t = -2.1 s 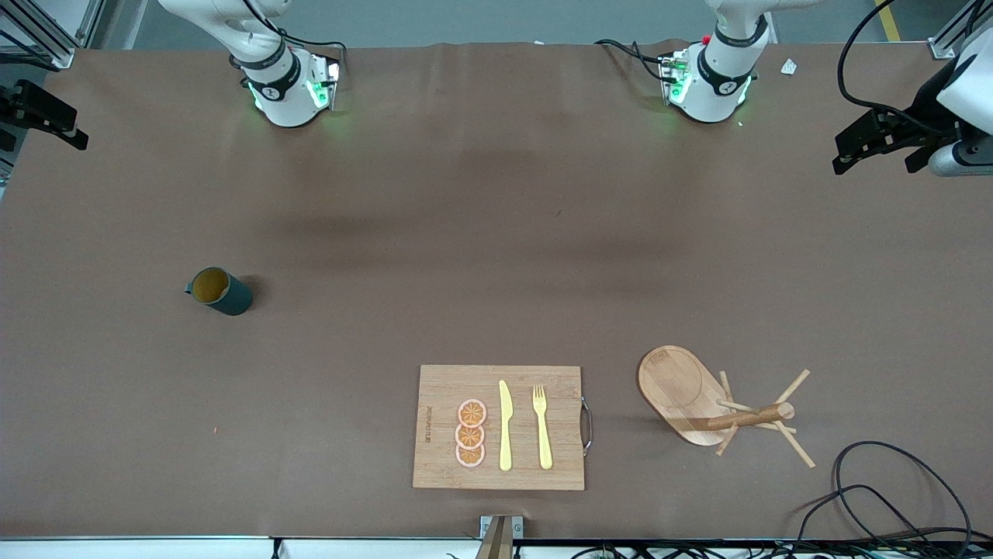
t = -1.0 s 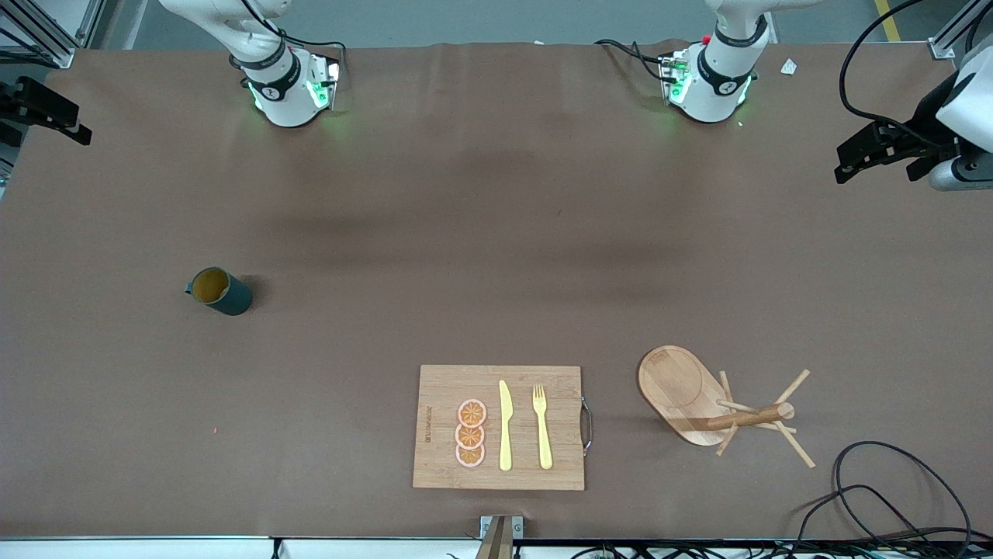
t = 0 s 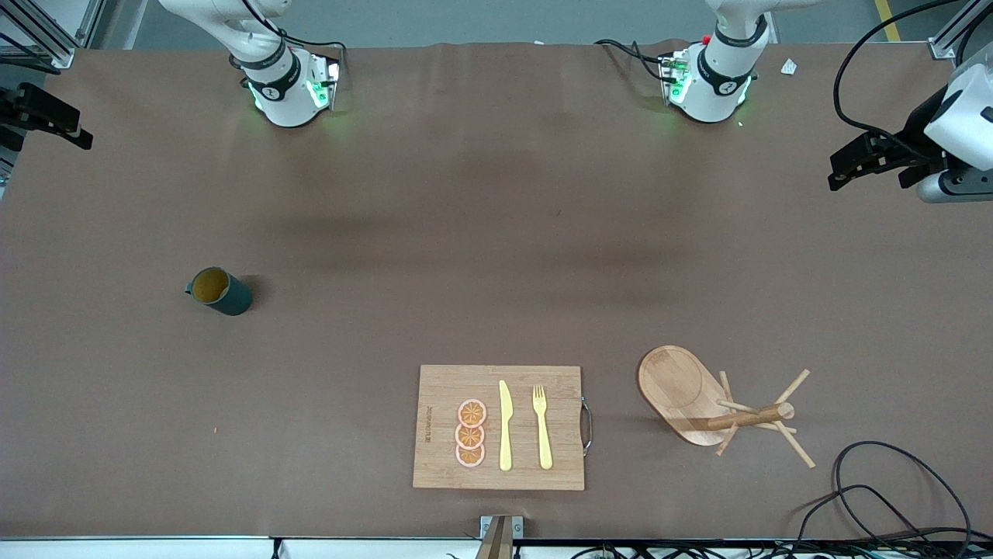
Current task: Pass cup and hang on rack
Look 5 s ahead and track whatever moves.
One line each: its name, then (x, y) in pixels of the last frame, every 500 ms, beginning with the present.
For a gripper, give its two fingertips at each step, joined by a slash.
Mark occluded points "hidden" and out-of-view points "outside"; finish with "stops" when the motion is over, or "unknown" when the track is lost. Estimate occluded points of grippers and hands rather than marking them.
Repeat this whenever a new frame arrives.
dark teal mug: (220, 290) (220, 290) (221, 290) (223, 289) (226, 287) (241, 282) (321, 259) (405, 239) (475, 233) (496, 238) (496, 238)
robot's left gripper: (833, 185)/(898, 183) (829, 192)/(893, 189) (826, 200)/(889, 197) (824, 204)/(887, 202) (823, 205)/(885, 203) (823, 207)/(886, 205) (823, 207)/(886, 205) (824, 208)/(887, 205) (826, 208)/(888, 205) (822, 208)/(884, 204) (772, 208)/(832, 201)
robot's right gripper: (23, 145)/(88, 143) (86, 235)/(139, 233) (127, 284)/(171, 270) (163, 305)/(202, 283) (189, 308)/(215, 291) (210, 294)/(211, 293) (267, 268)/(269, 267) (399, 237)/(401, 237) (466, 231)/(468, 231) (480, 238)/(484, 238) (465, 243)/(497, 245)

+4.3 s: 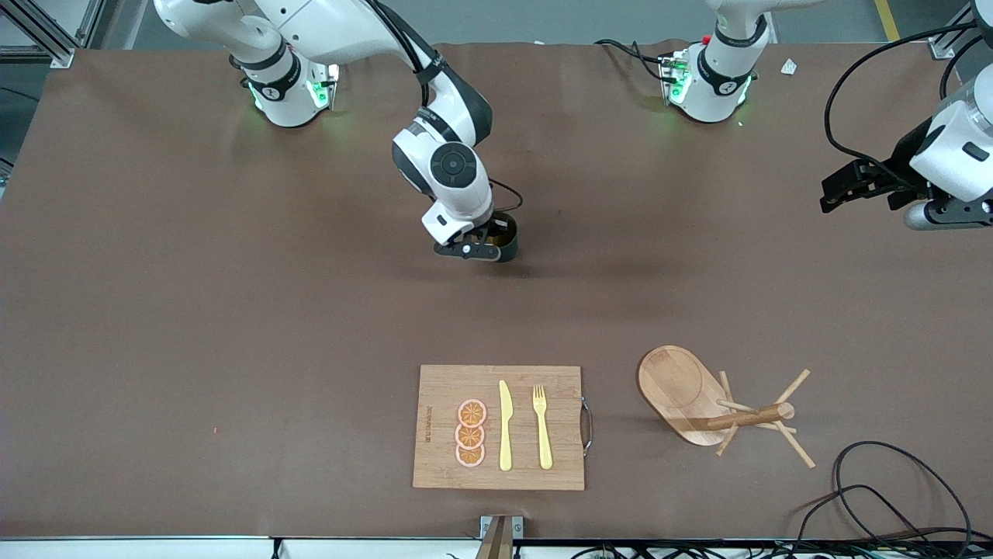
robot's left gripper: (825, 208)/(887, 205) (800, 209)/(862, 204) (720, 201)/(778, 188) (625, 186)/(676, 162) (544, 190)/(587, 160) (495, 197)/(532, 166) (471, 218)/(502, 188) (469, 234)/(497, 206) (466, 239)/(494, 212) stops
robot's right gripper: (481, 236)/(483, 236) (470, 241)/(489, 243) (451, 237)/(493, 241) (372, 243)/(419, 239) (250, 255)/(298, 244) (155, 232)/(206, 232) (109, 220)/(162, 223) (87, 197)/(144, 198) (47, 191)/(109, 195) stops

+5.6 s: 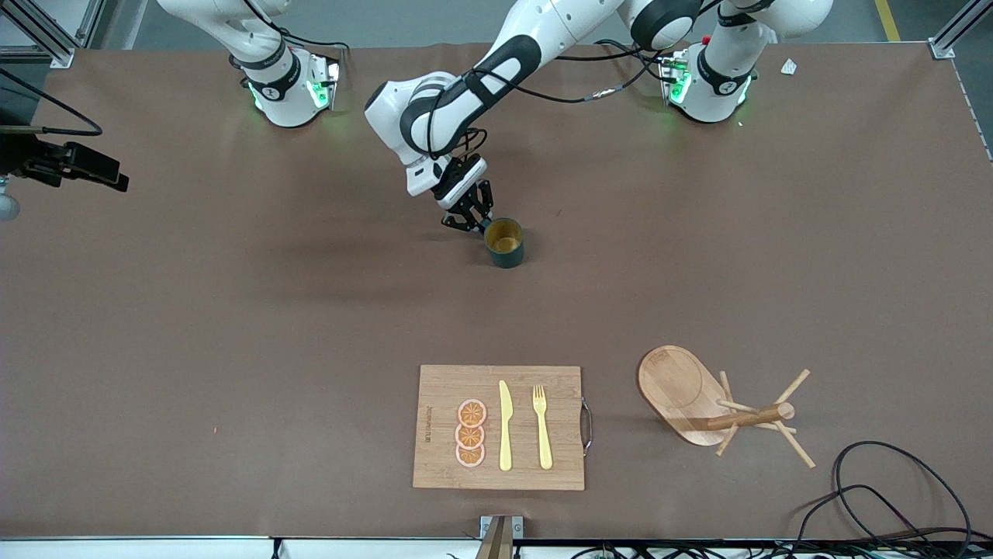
dark teal mug: (503, 242) (514, 241) (568, 253) (638, 271) (682, 296) (709, 332) (708, 373) (696, 392) (697, 398) (706, 402) (715, 406)
robot's left gripper: (487, 233)/(492, 226) (487, 230)/(493, 223) (537, 239)/(544, 229) (623, 260)/(629, 248) (664, 278)/(668, 266) (701, 315)/(703, 303) (720, 368)/(718, 355) (704, 386)/(703, 373) (702, 391)/(701, 378) (714, 398)/(712, 385) (728, 403)/(725, 390)
robot's right gripper: (61, 180)/(123, 184) (55, 160)/(118, 164) (49, 146)/(113, 150) (51, 146)/(115, 149) (42, 139)/(107, 143) (44, 141)/(110, 144) stops

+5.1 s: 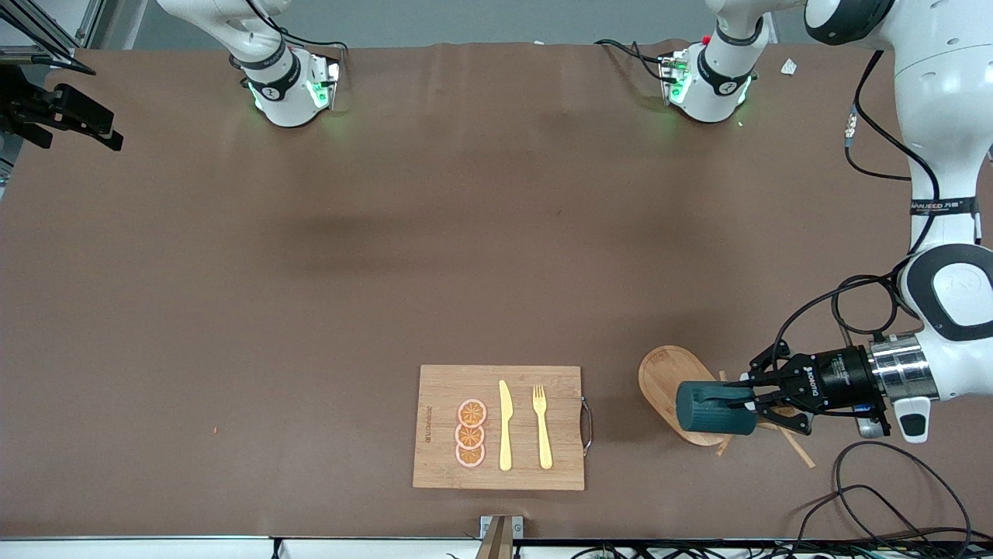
robot's left gripper: (728, 404)/(726, 391) (740, 407)/(737, 394) (739, 407)/(736, 394) (739, 407)/(736, 394) (744, 419)/(736, 382) (764, 432)/(748, 374) (796, 427)/(776, 367) (842, 341)/(840, 290) (872, 294)/(919, 266) (922, 211)/(984, 190) (864, 169)/(926, 154)

